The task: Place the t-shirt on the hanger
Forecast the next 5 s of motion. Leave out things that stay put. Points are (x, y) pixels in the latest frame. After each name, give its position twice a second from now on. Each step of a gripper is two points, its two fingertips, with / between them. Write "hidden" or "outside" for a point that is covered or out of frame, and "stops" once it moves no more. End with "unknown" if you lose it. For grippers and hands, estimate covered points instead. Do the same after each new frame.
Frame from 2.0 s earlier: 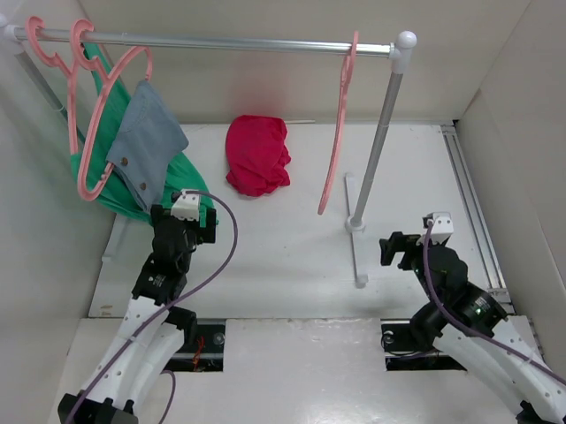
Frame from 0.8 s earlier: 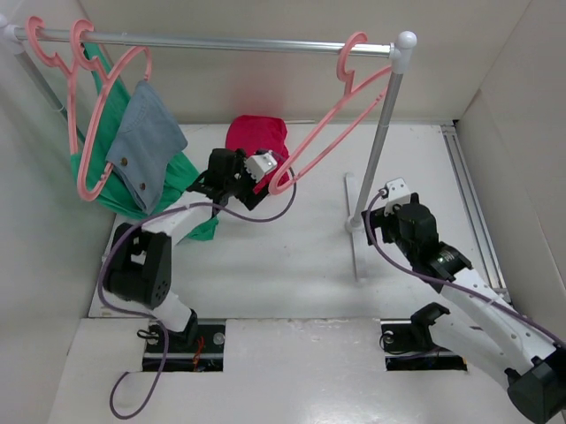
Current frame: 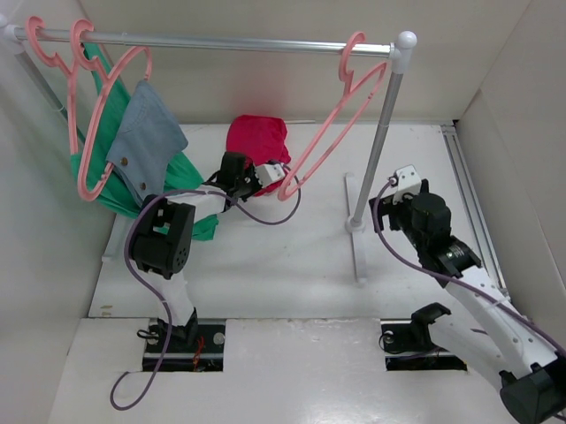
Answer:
red t-shirt: (257, 155) (254, 203) (256, 259) (255, 256) (254, 247) (254, 235) (258, 230) stops
robot's left gripper: (255, 183)/(255, 185) (251, 207)/(251, 210) (249, 231)/(249, 234) (237, 207)/(238, 209) (232, 213)/(241, 238) (255, 253)/(249, 281) (259, 259)/(257, 276) (257, 245)/(257, 248) (257, 229)/(258, 232) (242, 225)/(243, 226) (234, 221)/(236, 223)
robot's right gripper: (373, 207)/(404, 195) (366, 213)/(395, 196) (316, 256)/(327, 226) (287, 276)/(288, 245) (275, 271)/(274, 265) (280, 236)/(280, 236) (281, 234)/(286, 222) (300, 244)/(308, 229) (309, 276)/(315, 254) (289, 289)/(288, 261) (303, 262)/(302, 222)

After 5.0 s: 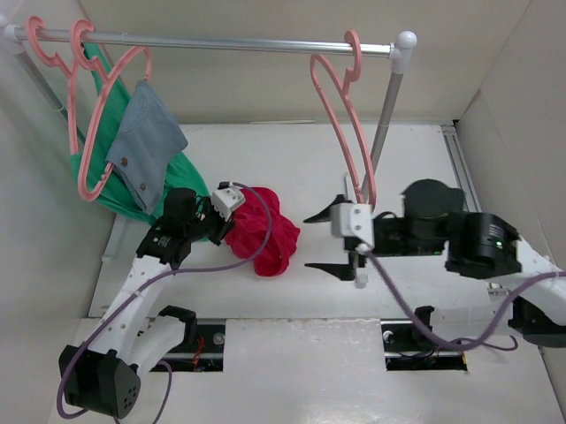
pink plastic hanger: (347, 124) (347, 123) (348, 123) (336, 109) (306, 117) (285, 148) (315, 226) (337, 243) (346, 251) (346, 256) (344, 263)
robot's left gripper: (234, 221)/(236, 223) (235, 224)/(237, 225) (235, 224)/(236, 226) (235, 225)/(236, 227) (236, 225)/(237, 226) (233, 221)/(239, 228) (239, 214)/(245, 235) (264, 251)/(267, 272) (260, 265)/(264, 279) (260, 257)/(261, 259) (263, 249)/(264, 256)
robot's right gripper: (304, 262)/(302, 222) (340, 130)/(380, 89) (345, 113)/(381, 94) (347, 120)/(348, 119) (330, 128)/(331, 126) (310, 156)/(311, 154) (333, 229)/(334, 228) (355, 246)/(356, 245) (358, 253)/(359, 252) (357, 258)/(358, 257) (363, 253)/(364, 252)

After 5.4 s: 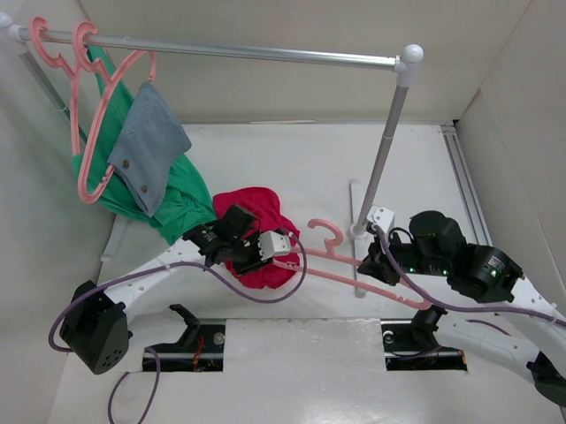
red t-shirt: (257, 237) (257, 237) (257, 237) (259, 237) (260, 233) (261, 227) (266, 231) (268, 233) (270, 233) (273, 231) (275, 229)
pink plastic hanger: (343, 269) (345, 276) (345, 279) (332, 267) (317, 254) (304, 239) (308, 243) (312, 240) (315, 237) (321, 233) (327, 228)
robot's left gripper: (256, 259)/(258, 269) (260, 254)/(265, 277) (264, 265)/(264, 267) (267, 242)/(267, 245) (277, 232)/(277, 235) (288, 223)/(288, 231) (264, 203)/(269, 232) (240, 207)/(248, 230) (232, 219)/(249, 240) (240, 232)/(242, 234) (246, 222)/(247, 224)
robot's right gripper: (357, 268)/(357, 267) (357, 275)/(358, 273) (359, 278)/(360, 277) (344, 268)/(345, 267) (334, 256)/(334, 255) (320, 241)/(320, 240) (326, 245)/(326, 244) (328, 246)/(329, 245) (331, 243)/(332, 242) (335, 240)/(335, 239) (343, 232)/(344, 231)

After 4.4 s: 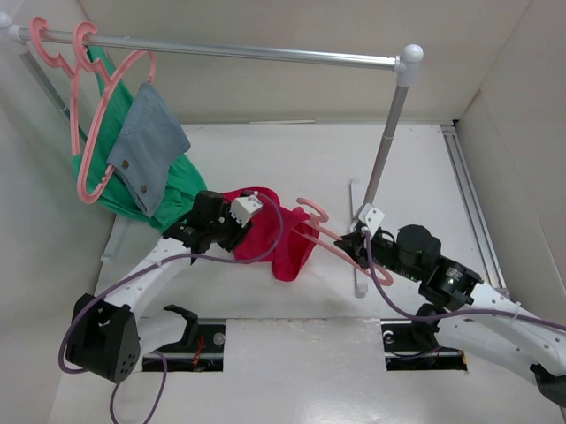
red t-shirt: (272, 231) (274, 229) (277, 228) (279, 228) (276, 237) (275, 244) (271, 247) (266, 246) (259, 247) (252, 251) (252, 253)
pink plastic hanger: (319, 234) (325, 230) (333, 222) (341, 215) (322, 226) (308, 237) (298, 241) (286, 240) (271, 235) (263, 239) (258, 238)
robot's left gripper: (237, 231)/(243, 238) (244, 222)/(245, 224) (245, 258)/(245, 261) (248, 284)/(246, 286) (247, 227)/(251, 259) (266, 206)/(268, 241) (269, 232)/(268, 235) (271, 231)/(270, 235) (259, 235)/(259, 238) (258, 236)/(259, 239) (254, 232)/(255, 234)
robot's right gripper: (334, 240)/(335, 239) (340, 235)/(340, 234) (359, 218)/(360, 217) (357, 218)/(358, 218) (336, 227)/(337, 226) (324, 243)/(324, 241) (320, 245)/(320, 243) (303, 237)/(303, 236) (315, 230)/(330, 203) (314, 224)/(336, 213) (315, 213)/(337, 202)

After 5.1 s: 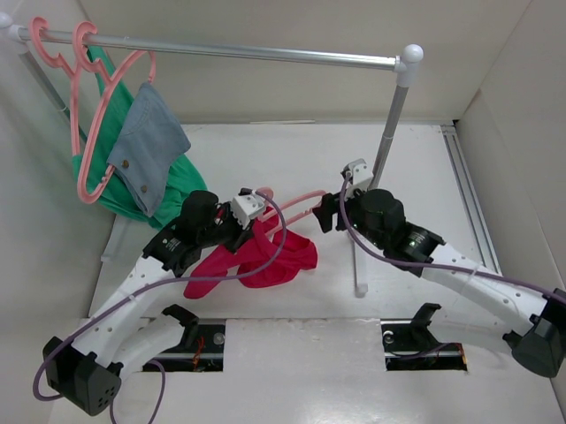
red t-shirt: (253, 253) (254, 253) (254, 252) (259, 247) (263, 247) (265, 247) (283, 249) (300, 252) (308, 253) (305, 255) (303, 255)
pink plastic hanger: (256, 237) (257, 234) (257, 234) (257, 247) (264, 248) (266, 247) (286, 246) (307, 244) (313, 242) (305, 241) (299, 240)
robot's left gripper: (253, 230)/(255, 233) (253, 226)/(255, 229) (249, 226)/(251, 229) (248, 250)/(249, 253) (258, 249)/(258, 252) (261, 248)/(261, 252) (259, 241)/(259, 244) (251, 227)/(251, 231) (246, 194)/(248, 230) (286, 202)/(287, 225) (290, 211)/(291, 215)
robot's right gripper: (313, 209)/(335, 199) (300, 240)/(317, 228) (316, 235)/(316, 235) (352, 233)/(352, 233) (315, 238)/(322, 223) (296, 253)/(298, 236) (293, 247)/(293, 245) (318, 241)/(319, 239) (329, 247)/(329, 245) (315, 249)/(315, 247) (313, 248)/(313, 246)

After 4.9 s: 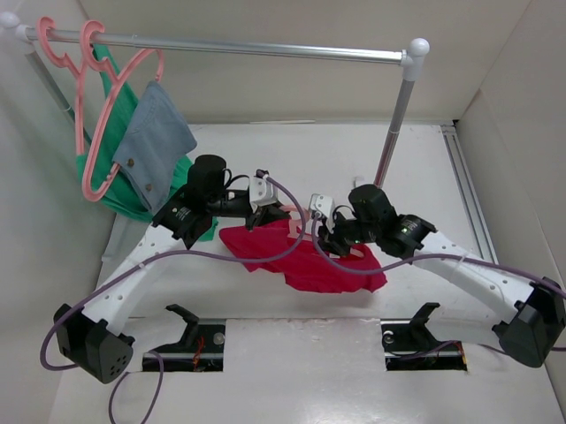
red t-shirt: (303, 255) (302, 254) (301, 253) (299, 251) (298, 249) (292, 247) (284, 248) (286, 251) (284, 250) (300, 249) (318, 249)
pink plastic hanger: (300, 240) (295, 238) (291, 235) (289, 231) (289, 231) (286, 234) (282, 237) (286, 246) (283, 244) (317, 239) (339, 232)
robot's left gripper: (290, 211)/(291, 215) (289, 212)/(289, 215) (284, 212)/(285, 215) (283, 207)/(284, 210) (282, 208)/(284, 211) (280, 211)/(281, 214) (278, 214)/(279, 218) (282, 225)/(282, 229) (281, 220)/(281, 225) (244, 200)/(251, 238) (235, 231)/(235, 233)
robot's right gripper: (313, 248)/(313, 246) (315, 244)/(327, 216) (357, 238)/(379, 231) (344, 231)/(370, 232) (346, 222)/(355, 223) (329, 220)/(329, 220) (309, 237)/(330, 212) (302, 247)/(309, 217) (294, 240)/(294, 240) (324, 238)/(324, 237) (344, 231)/(344, 229)

